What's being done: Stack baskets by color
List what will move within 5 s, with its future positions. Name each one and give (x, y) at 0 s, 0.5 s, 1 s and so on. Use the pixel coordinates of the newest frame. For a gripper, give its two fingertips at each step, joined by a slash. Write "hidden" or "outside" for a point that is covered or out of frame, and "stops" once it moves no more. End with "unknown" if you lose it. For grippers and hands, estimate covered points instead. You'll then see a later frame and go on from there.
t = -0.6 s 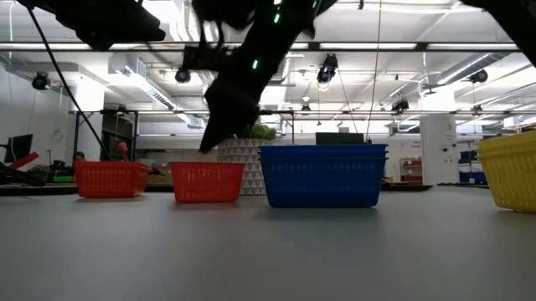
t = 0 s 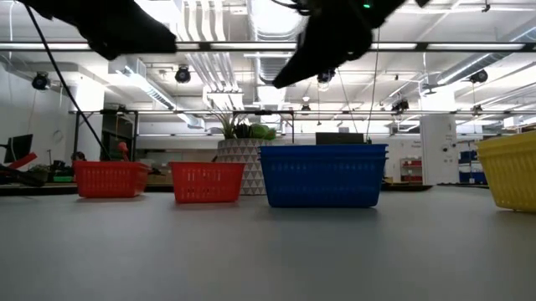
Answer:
small red plastic basket: (207, 181) (207, 181) (207, 181) (185, 165) (150, 144) (116, 126) (118, 143) (114, 162) (113, 170) (112, 175) (112, 175)
robot's left gripper: (173, 46)/(172, 36) (222, 117)/(224, 114) (209, 173)/(210, 176) (206, 169)/(206, 169) (134, 116)/(134, 116) (113, 120)/(113, 120) (118, 137)/(118, 137) (115, 150)/(114, 150) (129, 129)/(127, 130) (163, 108)/(161, 107) (148, 86)/(148, 86)
robot's right gripper: (269, 84)/(271, 84) (308, 57)/(308, 59) (323, 57)/(321, 59) (323, 59)/(322, 61) (323, 59)/(322, 61) (323, 59)/(322, 61) (323, 59)/(322, 61) (323, 59)/(322, 61) (326, 68)/(324, 68) (338, 90)/(336, 88) (377, 66)/(377, 66)

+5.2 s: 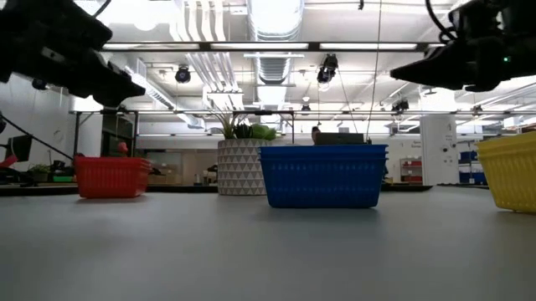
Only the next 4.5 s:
robot's right gripper: (395, 65)/(394, 65) (427, 51)/(426, 51) (432, 53)/(432, 53) (430, 62)/(430, 62) stops

